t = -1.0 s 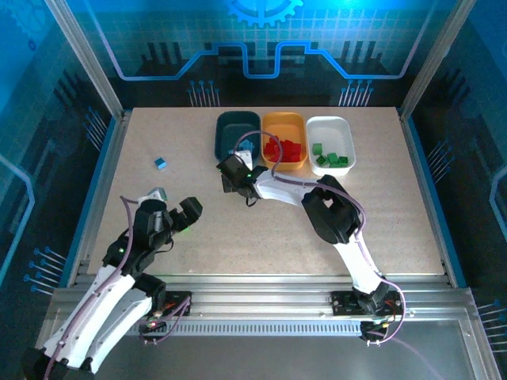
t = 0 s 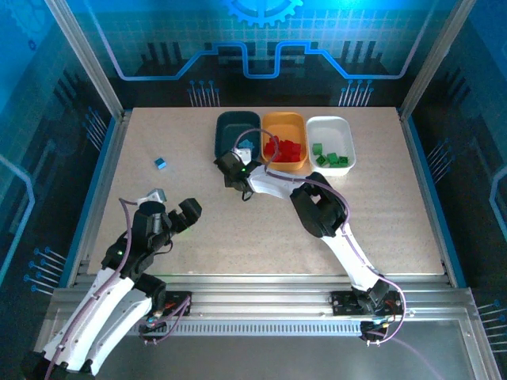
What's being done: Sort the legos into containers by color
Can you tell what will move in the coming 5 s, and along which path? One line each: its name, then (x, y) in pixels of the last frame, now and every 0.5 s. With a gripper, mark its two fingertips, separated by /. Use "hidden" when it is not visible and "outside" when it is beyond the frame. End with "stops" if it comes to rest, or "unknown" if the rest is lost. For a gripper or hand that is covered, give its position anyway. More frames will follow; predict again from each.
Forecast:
small blue lego brick: (160, 163) (160, 163) (160, 163) (160, 163) (160, 163) (160, 163) (170, 159) (185, 153) (201, 147) (224, 140) (250, 132)
robot's left gripper: (174, 217)/(195, 204) (174, 218)/(196, 204) (175, 218)/(196, 205) (172, 211)/(194, 195) (165, 201)/(182, 179) (158, 181)/(171, 159) (153, 162)/(165, 148) (155, 169)/(164, 161) (168, 164)/(173, 160) (234, 134)/(240, 130) (226, 136)/(246, 124)
robot's right gripper: (234, 177)/(256, 175) (236, 176)/(252, 175) (243, 186)/(259, 184) (235, 166)/(253, 163) (227, 146)/(248, 142) (243, 154)/(266, 151) (263, 185)/(286, 182) (271, 184)/(294, 182) (273, 186)/(295, 183) (283, 189)/(305, 187) (290, 186)/(313, 184)

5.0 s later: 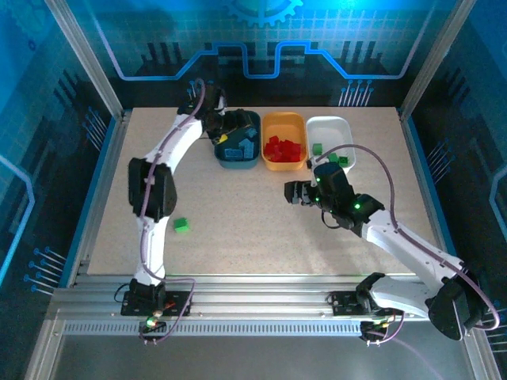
green lego brick: (181, 225) (181, 225) (181, 225) hidden hidden hidden (323, 161) stops
robot's left gripper: (226, 136)/(246, 125) (173, 216)/(199, 202) (170, 233)/(191, 224) (186, 221)/(195, 216) (290, 157)/(300, 155) (318, 156)/(326, 154) (317, 146)/(337, 140) (236, 143)/(264, 145) (178, 197)/(208, 203) (153, 198)/(183, 197) (159, 184)/(186, 182)
robot's right gripper: (290, 186)/(313, 184) (292, 195)/(315, 192) (292, 199)/(315, 196) (296, 198)/(319, 196) (337, 167)/(359, 176) (351, 159)/(371, 171) (346, 160)/(367, 172) (303, 167)/(329, 164) (308, 177)/(337, 168) (331, 196)/(359, 189) (325, 183)/(350, 176)

